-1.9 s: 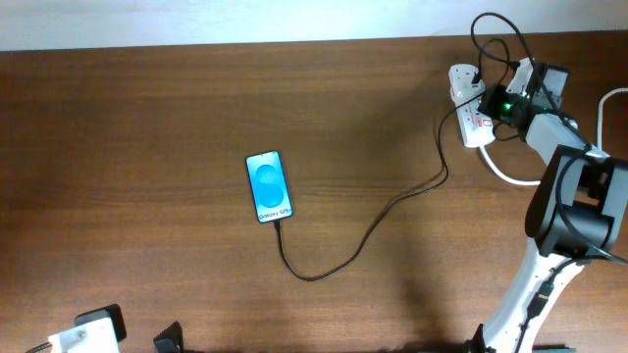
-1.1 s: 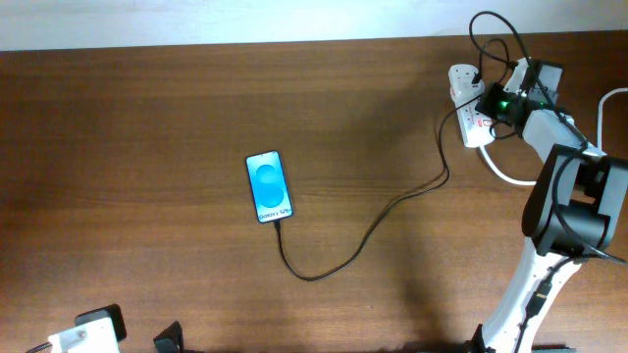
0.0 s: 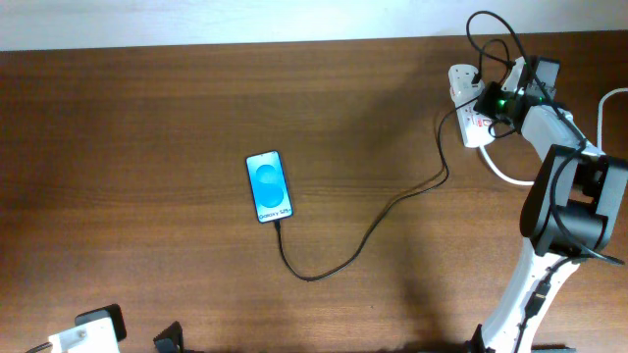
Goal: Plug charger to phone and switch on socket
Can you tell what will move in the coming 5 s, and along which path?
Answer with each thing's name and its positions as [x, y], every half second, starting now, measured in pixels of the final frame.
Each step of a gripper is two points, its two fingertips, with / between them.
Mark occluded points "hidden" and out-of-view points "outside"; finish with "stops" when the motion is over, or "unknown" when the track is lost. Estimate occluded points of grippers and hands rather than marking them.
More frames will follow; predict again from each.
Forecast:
robot's right gripper: [477, 102]/[478, 102] [477, 102]/[477, 102] [474, 99]/[474, 99] [476, 101]/[477, 101] [485, 108]/[485, 108] [472, 101]/[472, 101] [549, 110]/[549, 110] [495, 91]/[495, 91] [484, 95]/[484, 95] [478, 96]/[478, 96] [476, 99]/[477, 99]

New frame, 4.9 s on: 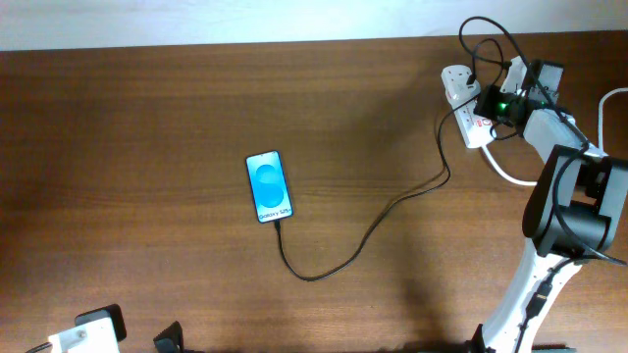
robot's right gripper: [477, 99]/[477, 99] [476, 99]/[476, 99] [474, 101]/[474, 101] [551, 116]/[551, 116] [590, 7]/[590, 7] outside outside outside outside [556, 280]/outside [556, 279]/outside

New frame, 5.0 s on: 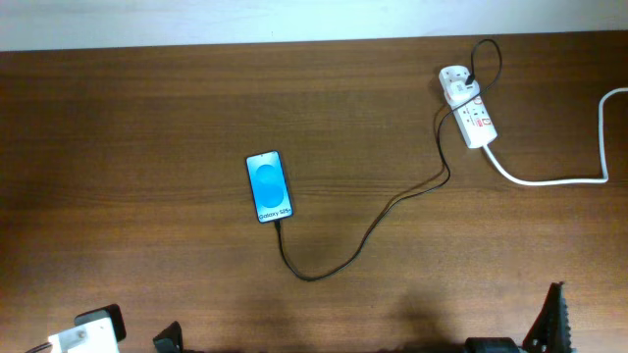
robot's left gripper: [116, 344]/[180, 325] [116, 344]/[180, 324] [116, 344]/[180, 324] [116, 344]/[180, 324] [116, 344]/[180, 324] [116, 344]/[180, 324] [123, 343]/[186, 326] [151, 270]/[204, 261] [165, 239]/[213, 230] [175, 222]/[227, 224] [173, 221]/[226, 224]
robot's right gripper: [556, 279]/outside [481, 221]/[554, 206] [482, 198]/[544, 198] [490, 202]/[546, 211] [489, 209]/[542, 221] stops

